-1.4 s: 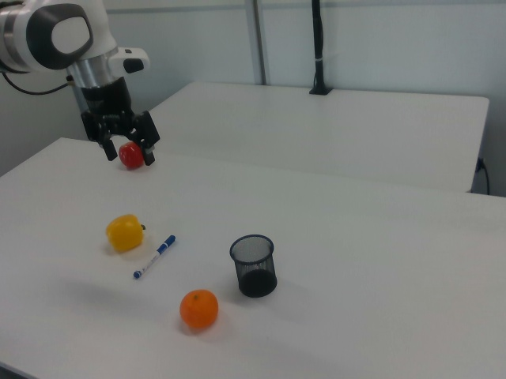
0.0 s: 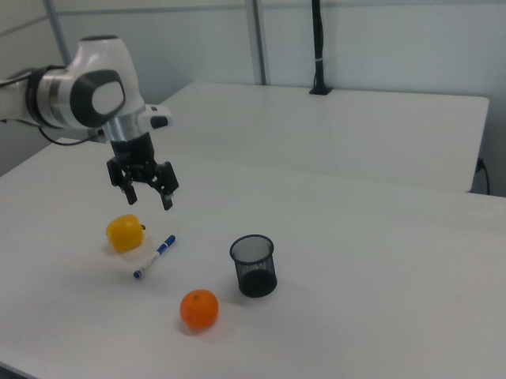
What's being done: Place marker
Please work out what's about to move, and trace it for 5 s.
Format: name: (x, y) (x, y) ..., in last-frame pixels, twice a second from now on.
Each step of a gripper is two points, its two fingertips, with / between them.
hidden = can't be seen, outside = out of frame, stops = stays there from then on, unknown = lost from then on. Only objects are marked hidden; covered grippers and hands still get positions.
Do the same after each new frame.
blue and white marker: (155, 257) (155, 257) (155, 257) (155, 257) (155, 257) (155, 257) (158, 237) (161, 217) (189, 202) (225, 195) (244, 206)
gripper: (167, 207)/(135, 203) (179, 232)/(147, 227) (177, 242)/(148, 238) (176, 249)/(156, 244) (170, 249)/(159, 247) (168, 250)/(160, 248) (167, 246)/(162, 245) (168, 217)/(162, 216) (195, 186)/(190, 184) (242, 183)/(237, 181) (268, 195)/(263, 193)

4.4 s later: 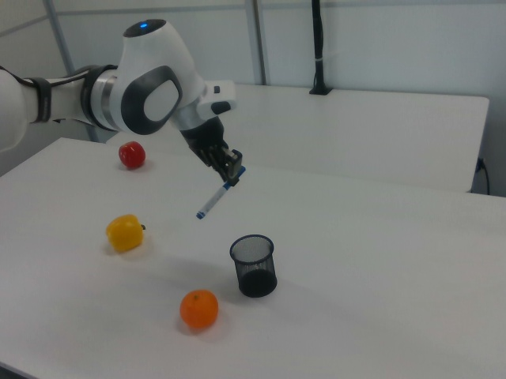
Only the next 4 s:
blue and white marker: (221, 193) (239, 204) (258, 215) (263, 227) (261, 238) (259, 249) (257, 257) stops
gripper: (233, 183)/(228, 181) (263, 192)/(258, 189) (275, 204)/(270, 202) (276, 219)/(271, 216) (277, 222)/(271, 219) (285, 223)/(259, 210) (270, 202)/(242, 191) (214, 179)/(185, 172) (168, 162)/(135, 160)

